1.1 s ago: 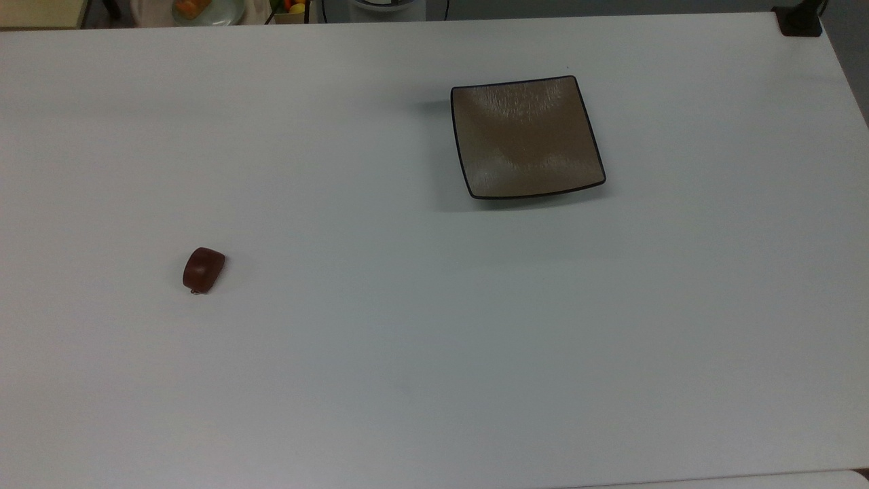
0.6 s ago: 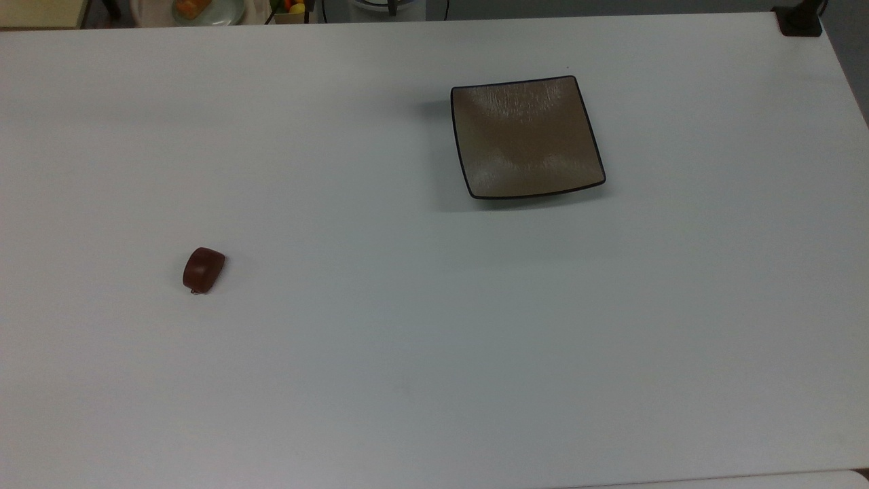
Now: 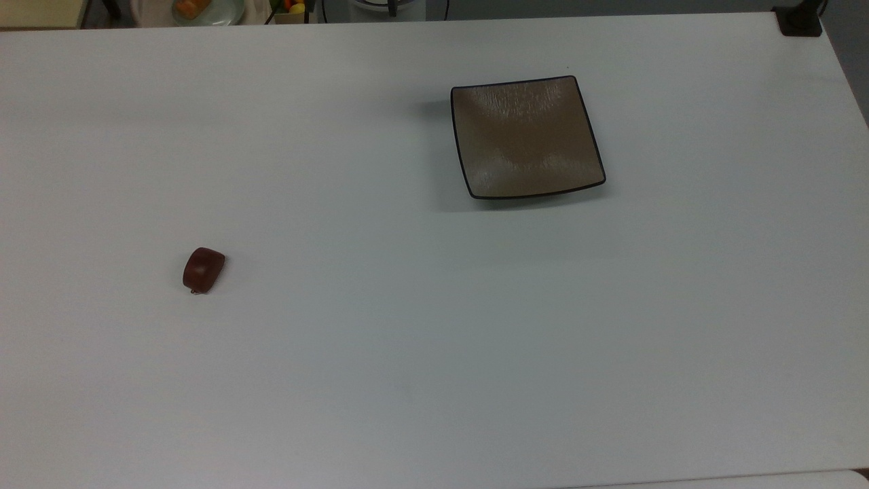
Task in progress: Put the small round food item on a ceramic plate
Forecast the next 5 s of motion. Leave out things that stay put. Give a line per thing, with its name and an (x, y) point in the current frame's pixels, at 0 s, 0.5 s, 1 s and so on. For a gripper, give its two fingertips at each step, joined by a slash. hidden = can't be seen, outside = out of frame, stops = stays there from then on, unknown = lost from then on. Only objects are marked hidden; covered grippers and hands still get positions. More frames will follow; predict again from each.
gripper: (314, 8)/(389, 12) (306, 31)/(380, 36) (286, 54)/(356, 69) (262, 82)/(330, 104) (248, 111)/(313, 138) (206, 145)/(263, 177) (172, 170)/(219, 207) (169, 223)/(213, 258) (173, 249)/(221, 278) (183, 264)/(221, 286) (199, 276)/(207, 280)

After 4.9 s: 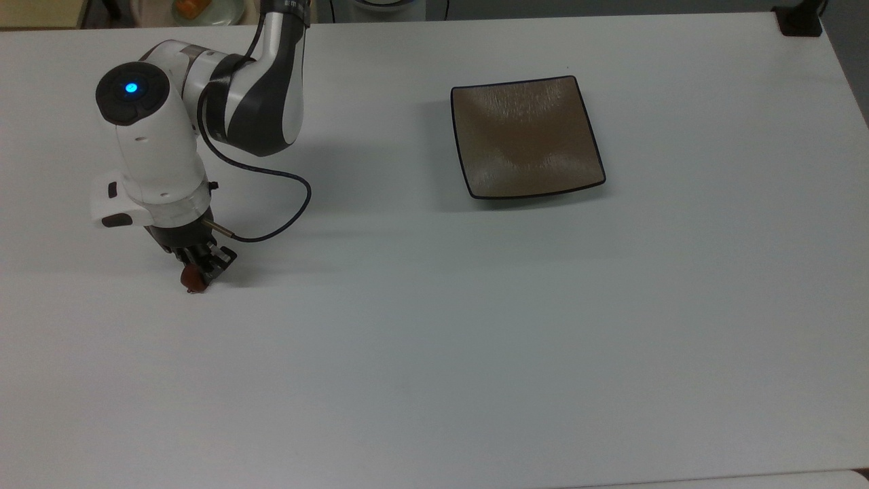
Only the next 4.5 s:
small reddish-brown food item: (200, 270) (203, 246) (277, 153) (403, 73) (496, 60) (526, 114) (534, 148) stops
gripper: (196, 274)/(209, 281) (199, 253)/(205, 256) (274, 157)/(282, 158) (401, 66)/(409, 66) (492, 60)/(500, 58) (528, 119)/(534, 117) (529, 158)/(536, 157) (511, 156)/(544, 151) (494, 122)/(555, 114) (404, 29)/(477, 31)

